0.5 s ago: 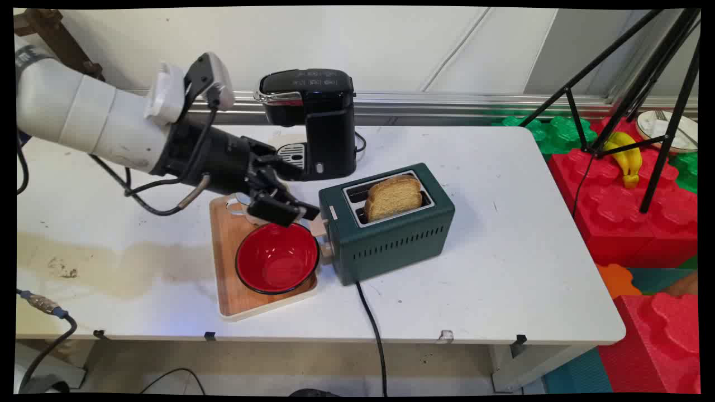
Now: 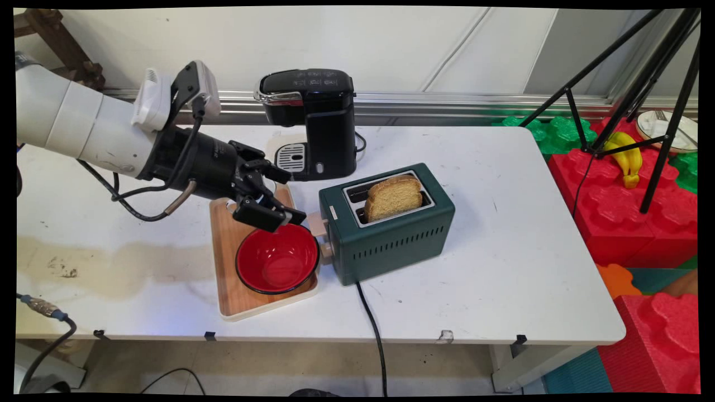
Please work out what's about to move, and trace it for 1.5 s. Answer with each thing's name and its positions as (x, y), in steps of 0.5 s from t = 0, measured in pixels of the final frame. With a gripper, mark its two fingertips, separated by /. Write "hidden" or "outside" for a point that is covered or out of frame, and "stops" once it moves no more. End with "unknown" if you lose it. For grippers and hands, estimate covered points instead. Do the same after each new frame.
black robot gripper: (304, 218)/(289, 178) (308, 206)/(304, 193) (313, 210)/(311, 202) (318, 215)/(318, 210)

